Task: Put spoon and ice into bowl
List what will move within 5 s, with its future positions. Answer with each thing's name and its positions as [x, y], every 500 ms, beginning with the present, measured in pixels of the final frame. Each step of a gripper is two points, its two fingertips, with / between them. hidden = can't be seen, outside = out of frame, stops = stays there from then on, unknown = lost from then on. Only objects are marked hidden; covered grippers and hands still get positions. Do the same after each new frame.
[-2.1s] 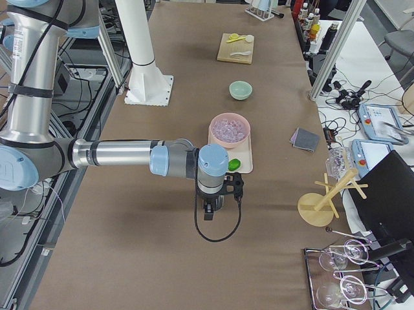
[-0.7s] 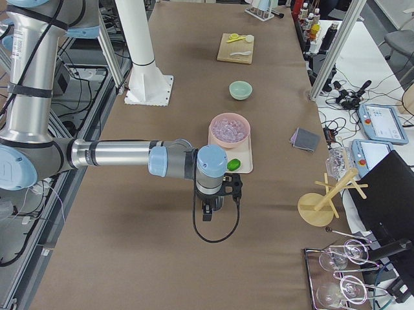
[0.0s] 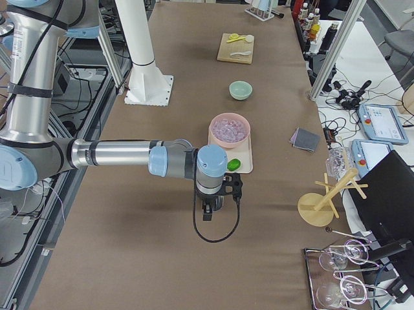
robot's left gripper: outside outside outside outside outside outside/[241, 2] [247, 14]/[246, 19] [243, 33]/[244, 40] [241, 46]/[242, 53] [240, 51]/[240, 57] [239, 52]/[240, 57]
robot's right gripper: [206, 192]/[206, 215] [206, 192]/[207, 215] [206, 192]/[207, 215] [206, 192]/[207, 215] [206, 192]/[207, 215] [222, 178]/[226, 200] [233, 164]/[241, 184] [238, 156]/[245, 176] [239, 150]/[245, 169] [240, 142]/[245, 161] [239, 140]/[244, 159]

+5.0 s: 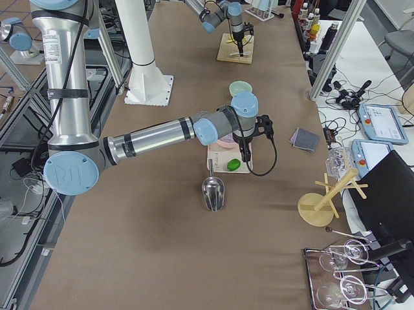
white spoon: [241, 54] [241, 54] [241, 52] [240, 49] [240, 46] stops
robot's left gripper: [239, 52]/[240, 57] [239, 54]/[239, 56] [237, 50]/[237, 52] [237, 46]/[237, 48] stops
robot's right gripper: [239, 140]/[245, 159] [239, 140]/[244, 159] [241, 135]/[246, 153] [244, 117]/[247, 134] [237, 109]/[240, 124] [231, 112]/[232, 126] [227, 116]/[227, 126] [225, 119]/[225, 127] [227, 118]/[227, 126] [227, 118]/[231, 126] [229, 119]/[232, 126]

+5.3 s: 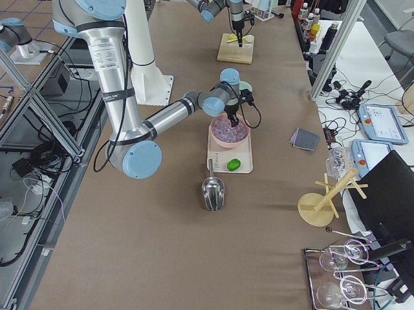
white spoon: [241, 45] [241, 46] [241, 46] [241, 46] [243, 46] [245, 46] hidden hidden [235, 90] stops
clear ice cube: [234, 130] [234, 130] [234, 130] [234, 130] [238, 124] [243, 118] [246, 107] [248, 99] [247, 94] [243, 89] [239, 83]
robot's left gripper: [239, 45]/[239, 47] [239, 45]/[239, 47] [239, 46]/[239, 47] [239, 46]/[239, 47] [239, 46]/[239, 47] [242, 47]/[243, 48] [243, 56]/[244, 58] [240, 75]/[240, 76] [234, 82]/[235, 84] [251, 61]/[252, 65] [257, 36]/[255, 41]
robot's right gripper: [230, 119]/[233, 126] [230, 122]/[233, 130] [230, 123]/[233, 131] [231, 125]/[232, 130] [231, 122]/[233, 127] [239, 113]/[240, 118] [243, 102]/[245, 107] [246, 93]/[247, 98] [246, 89]/[247, 94] [245, 83]/[246, 88] [241, 78]/[241, 82]

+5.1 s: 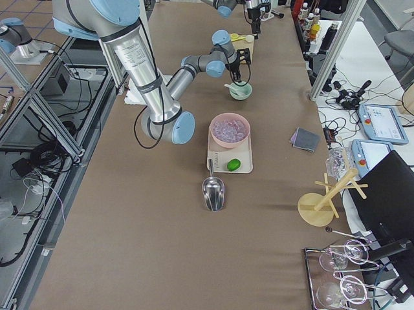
clear ice cube: [238, 82] [239, 86] [240, 93] hidden hidden hidden [241, 94] stops
robot's left gripper: [257, 34]/[255, 40] [256, 34]/[254, 40] [256, 34]/[254, 40] [254, 32]/[251, 37] [254, 19]/[251, 24] [249, 2]/[247, 7] outside outside stops
robot's right gripper: [240, 78]/[240, 82] [240, 81]/[240, 85] [239, 74]/[240, 85] [240, 84]/[241, 96] [236, 126]/[242, 139] [236, 172]/[245, 192] [234, 194]/[241, 216] [231, 203]/[235, 226] [230, 203]/[233, 227] [227, 202]/[230, 225] [227, 201]/[230, 225]

